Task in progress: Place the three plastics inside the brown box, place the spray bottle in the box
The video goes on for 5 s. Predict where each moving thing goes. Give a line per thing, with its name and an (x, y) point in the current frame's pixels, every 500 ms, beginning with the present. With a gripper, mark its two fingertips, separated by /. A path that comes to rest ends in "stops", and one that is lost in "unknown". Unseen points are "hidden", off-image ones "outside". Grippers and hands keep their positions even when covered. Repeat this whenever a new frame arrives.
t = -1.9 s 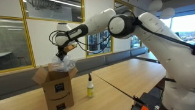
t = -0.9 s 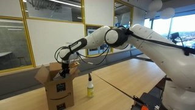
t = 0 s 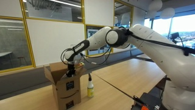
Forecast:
gripper: (71, 79)/(70, 80) (79, 66)/(75, 68) (84, 57)/(79, 60) (95, 57)/(90, 60) (101, 63)/(96, 67) (102, 70)/(96, 72) (101, 70)/(94, 72) (97, 71)/(90, 72) (96, 73)/(90, 74) (96, 75)/(89, 76) (94, 75)/(88, 76)

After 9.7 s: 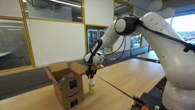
white and yellow spray bottle: (92, 83) (93, 83) (95, 83) (96, 80) (96, 73) (95, 67) (92, 61) (87, 58) (84, 56) (79, 54) (75, 52)
gripper: (93, 77)/(89, 78) (92, 78)/(91, 78) (94, 77)/(93, 78) (96, 74)/(96, 75) (96, 68)/(95, 69) (95, 60)/(94, 61) (91, 55)/(91, 56) (86, 52)/(85, 52) (83, 49)/(82, 50) (78, 48)/(77, 49) (73, 45)/(72, 45)

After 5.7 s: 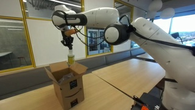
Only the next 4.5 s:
white and yellow spray bottle: (71, 55) (72, 60) (73, 67) hidden hidden hidden hidden hidden hidden hidden
gripper: (70, 47)/(70, 48) (72, 52)/(71, 53) (73, 59)/(72, 60) (73, 63)/(71, 64) (81, 59)/(75, 62) (94, 49)/(89, 53) (106, 48)/(100, 52) (109, 53)/(103, 55) (118, 60)/(113, 62) (118, 61)/(113, 63)

